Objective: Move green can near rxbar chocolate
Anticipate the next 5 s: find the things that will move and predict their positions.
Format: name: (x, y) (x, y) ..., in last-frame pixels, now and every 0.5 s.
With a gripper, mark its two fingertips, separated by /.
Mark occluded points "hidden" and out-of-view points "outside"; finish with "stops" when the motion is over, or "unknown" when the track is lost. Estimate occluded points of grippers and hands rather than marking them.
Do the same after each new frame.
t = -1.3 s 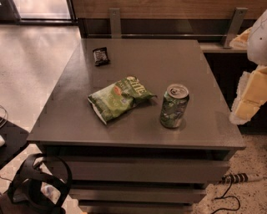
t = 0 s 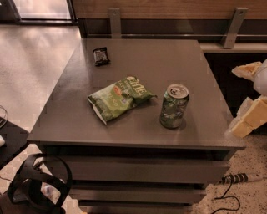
green soda can: (174, 106) (174, 106) (174, 106) (174, 106) (174, 106) (174, 106) (174, 106) (174, 105) (173, 105) (173, 97) (175, 76)
robot gripper: (228, 135)/(233, 71) (215, 139)/(227, 79) (205, 136)/(220, 79) (196, 129)/(212, 76) (183, 125)/(200, 74) (172, 122)/(189, 75) (165, 117)/(179, 84) (161, 109)/(171, 90) (160, 107)/(169, 91) (159, 100)/(169, 83) (161, 77)/(170, 62)

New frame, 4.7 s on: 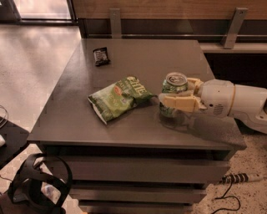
green soda can: (173, 95) (172, 66) (164, 36) (149, 29) (133, 33) (125, 42) (117, 51) (115, 51) stops
robot gripper: (159, 97)/(169, 81) (158, 67)/(167, 52) (149, 35)/(159, 22) (135, 28)/(145, 17) (121, 33)/(129, 23) (113, 41)/(121, 31) (106, 50)/(113, 40) (104, 50)/(111, 41) (103, 51)/(111, 41) stops

